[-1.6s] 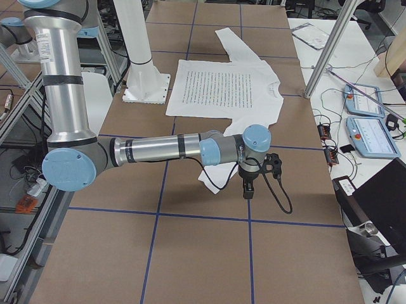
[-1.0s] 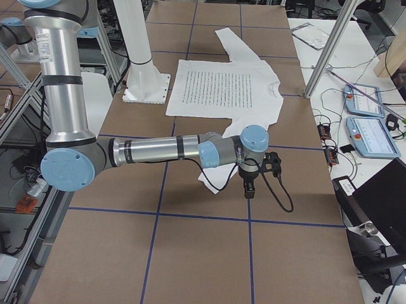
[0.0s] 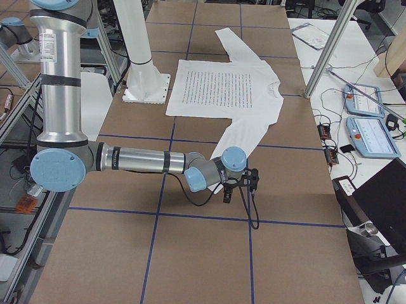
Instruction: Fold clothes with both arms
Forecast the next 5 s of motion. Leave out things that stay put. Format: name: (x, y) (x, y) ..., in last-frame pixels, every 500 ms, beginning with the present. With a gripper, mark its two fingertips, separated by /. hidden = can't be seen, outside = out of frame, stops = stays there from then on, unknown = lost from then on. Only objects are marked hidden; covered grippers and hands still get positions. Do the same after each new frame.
white long-sleeve printed shirt: (231, 100) (231, 100) (231, 100) (231, 100) (231, 100) (231, 100) (231, 100) (231, 99) (231, 98) (231, 95) (230, 92)
robot's right gripper: (229, 180)/(226, 198) (225, 183)/(220, 198) (222, 183)/(217, 196) (219, 184)/(214, 196) (217, 186)/(213, 196) (216, 186)/(212, 195) (215, 188)/(213, 191) (215, 180)/(215, 180) (228, 152)/(228, 152) (245, 118)/(245, 118) (258, 87)/(258, 87)

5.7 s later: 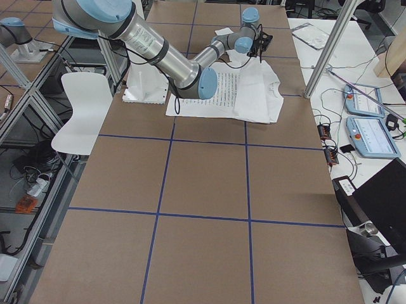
robot's left gripper: outside outside outside outside outside outside outside (239, 12)/(238, 17) (234, 22)/(232, 26) (230, 25)/(229, 28) (228, 27)/(228, 30)
robot's right gripper: (255, 56)/(255, 57) (251, 52)/(251, 52) (249, 50)/(249, 51) (246, 49)/(246, 49) (243, 49)/(243, 49) (245, 45)/(242, 52) (254, 40)/(247, 53) (258, 64)/(250, 76) (257, 78)/(249, 91) stops

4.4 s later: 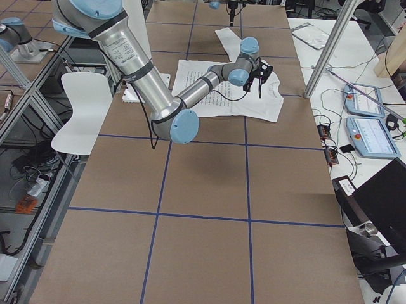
robot's left gripper: (230, 25)/(229, 28) (229, 27)/(228, 30) (228, 27)/(227, 30) (227, 28)/(227, 30) (227, 29)/(227, 30) (230, 28)/(230, 28) (235, 26)/(235, 26) (237, 39)/(237, 39) (243, 54)/(243, 54) (242, 71)/(242, 71) (232, 85)/(232, 85)
robot's right gripper: (257, 79)/(249, 91) (257, 78)/(249, 91) (257, 78)/(249, 91) (257, 78)/(249, 91) (257, 77)/(249, 90) (257, 78)/(249, 91) (258, 92)/(251, 105) (259, 105)/(254, 119) (259, 111)/(253, 125) (256, 118)/(251, 132) (255, 121)/(249, 135)

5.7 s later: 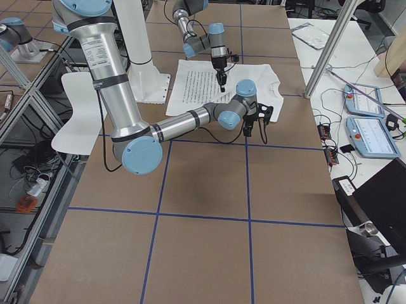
robot's left gripper: (223, 92)/(223, 92) (222, 91)/(225, 92) (222, 79)/(225, 80) (228, 61)/(228, 61) (229, 55)/(230, 56) (229, 55)/(230, 55) (229, 55)/(230, 56) (229, 55)/(230, 56) (229, 55)/(229, 56) (215, 51)/(217, 52) (191, 56)/(193, 59)
robot's right gripper: (255, 121)/(250, 135) (255, 121)/(249, 135) (239, 104)/(232, 117) (207, 89)/(198, 100) (185, 97)/(176, 106) (175, 105)/(166, 113) (174, 106)/(164, 114) (174, 108)/(166, 114) (170, 111)/(170, 112) stops

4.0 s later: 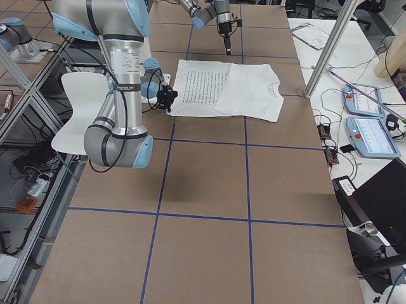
robot's left gripper: (229, 55)/(229, 56) (217, 52)/(218, 53) (192, 56)/(195, 58) (183, 57)/(186, 60) (182, 57)/(184, 60) (179, 58)/(182, 62) (179, 59)/(181, 62) (180, 60)/(181, 63) (180, 61)/(180, 62) (179, 59)/(179, 59) (186, 53)/(186, 53)
robot's right gripper: (170, 111)/(170, 112) (170, 109)/(170, 110) (170, 109)/(170, 109) (170, 108)/(170, 108) (170, 108)/(170, 108) (170, 108)/(170, 108) (170, 108)/(170, 108) (170, 107)/(170, 108) (170, 107)/(170, 108) (171, 105)/(170, 106) (180, 100)/(180, 100)

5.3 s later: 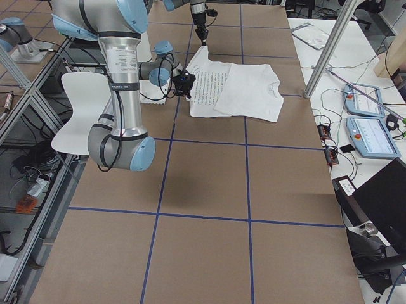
white long-sleeve printed shirt: (233, 89) (239, 89) (246, 89) (248, 90) (251, 91) stops
robot's left gripper: (204, 47)/(204, 47) (226, 42)/(226, 42) (245, 44)/(245, 44) (255, 50)/(255, 50) (262, 55)/(262, 55) (265, 57)/(265, 57) (265, 58)/(265, 58) (265, 59)/(265, 59) (266, 58)/(267, 59) (269, 54)/(271, 55) (269, 53)/(270, 54)
robot's right gripper: (190, 98)/(190, 98) (209, 96)/(209, 97) (236, 101)/(236, 101) (259, 102)/(259, 102) (270, 106)/(269, 106) (272, 111)/(271, 112) (272, 114)/(272, 114) (273, 113)/(273, 114) (276, 109)/(272, 113) (264, 105)/(258, 110) (235, 107)/(228, 114)

